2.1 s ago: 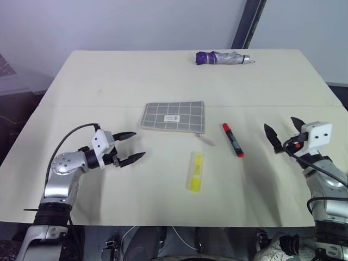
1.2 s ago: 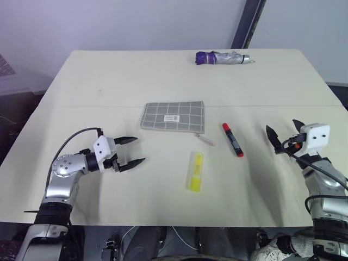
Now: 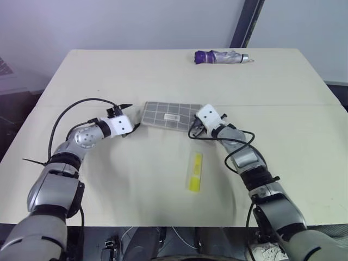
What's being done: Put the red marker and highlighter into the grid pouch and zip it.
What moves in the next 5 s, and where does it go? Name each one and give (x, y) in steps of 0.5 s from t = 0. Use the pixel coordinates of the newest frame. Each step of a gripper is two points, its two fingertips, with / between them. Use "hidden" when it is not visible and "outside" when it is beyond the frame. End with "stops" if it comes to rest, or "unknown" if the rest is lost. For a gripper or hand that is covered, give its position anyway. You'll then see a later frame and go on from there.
gray grid pouch: (173, 116) (173, 117) (173, 116) (172, 114) (171, 112) (177, 113) (185, 112) (184, 113) (179, 114) (173, 116) (174, 117)
left gripper: (133, 104)/(141, 123) (145, 112)/(147, 123) (151, 118)/(150, 123) (149, 118)/(149, 123) (147, 119)/(148, 123) (153, 119)/(153, 124) (159, 121)/(160, 125) (158, 119)/(159, 124) (155, 118)/(155, 123) (151, 116)/(151, 122) (152, 118)/(151, 123)
right gripper: (195, 116)/(199, 112) (196, 118)/(200, 115) (194, 121)/(200, 117) (191, 126)/(201, 121) (188, 131)/(202, 124) (181, 128)/(188, 125) (169, 126)/(172, 123) (170, 136)/(178, 130) (179, 147)/(192, 137) (189, 158)/(207, 145) (186, 168)/(203, 156)

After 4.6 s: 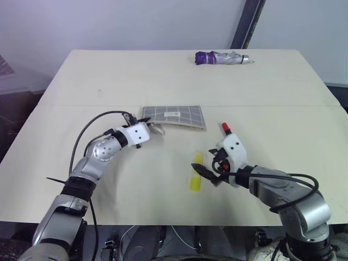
gray grid pouch: (174, 116) (174, 117) (174, 118) (176, 118) (181, 117) (185, 116) (189, 119) (188, 126) (190, 126) (188, 126) (179, 124)
yellow highlighter: (196, 172) (195, 171) (196, 167) (201, 153) (206, 139) (206, 134) (193, 129) (178, 134) (183, 132) (187, 130) (184, 128)
left gripper: (151, 117)/(151, 123) (152, 118)/(151, 124) (152, 119)/(151, 124) (154, 118)/(154, 124) (158, 118)/(158, 124) (161, 120)/(161, 126) (167, 126)/(165, 132) (169, 128)/(166, 133) (166, 125)/(164, 130) (162, 123)/(160, 128) (155, 120)/(153, 125)
right gripper: (191, 164)/(209, 151) (185, 169)/(202, 157) (184, 168)/(196, 158) (189, 154)/(196, 146) (194, 139)/(201, 131) (196, 135)/(203, 127) (190, 133)/(198, 127) (177, 140)/(183, 133) (175, 147)/(184, 129) (178, 151)/(190, 128) (196, 149)/(212, 132)

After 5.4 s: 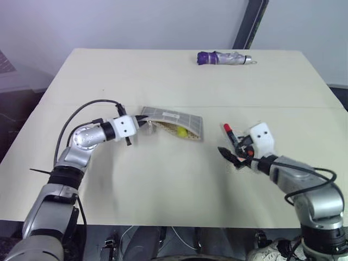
gray grid pouch: (173, 122) (178, 125) (181, 126) (183, 127) (185, 126) (188, 125) (187, 124) (188, 119) (193, 123) (200, 131) (206, 135)
yellow highlighter: (179, 127) (185, 130) (188, 131) (189, 132) (191, 132) (194, 132) (193, 131) (196, 122) (198, 125) (203, 131) hidden
red marker: (234, 140) (237, 140) (220, 144) (195, 147) (197, 136) (189, 129) (185, 125) (184, 121) (185, 122) (191, 128) hidden
left gripper: (148, 116)/(147, 121) (154, 120)/(152, 125) (157, 120)/(155, 126) (159, 120)/(157, 126) (162, 122)/(160, 128) (168, 125)/(166, 131) (169, 124)/(167, 131) (165, 121)/(164, 127) (165, 116)/(166, 122) (176, 125)/(176, 130) (182, 133)/(179, 139)
right gripper: (217, 147)/(237, 137) (228, 150)/(241, 144) (221, 153)/(229, 148) (202, 157)/(208, 150) (200, 144)/(206, 138) (193, 137)/(199, 131) (191, 134)/(198, 127) (190, 140)/(205, 124) (181, 140)/(196, 122) (172, 154)/(186, 138) (171, 152)/(183, 142)

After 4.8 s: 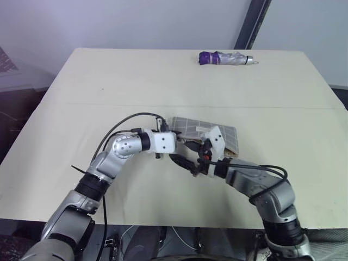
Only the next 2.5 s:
gray grid pouch: (205, 135) (207, 137) (202, 134) (195, 129) (188, 125) (188, 128)
left gripper: (182, 132)/(179, 138) (183, 133)/(180, 139) (176, 129)/(177, 138) (168, 123)/(173, 136) (159, 116)/(169, 134) (122, 106)/(137, 118)
right gripper: (169, 154)/(183, 143) (176, 146)/(181, 141) (189, 145)/(194, 141) (203, 145)/(211, 141) (218, 146)/(227, 141) (216, 165)/(229, 147)

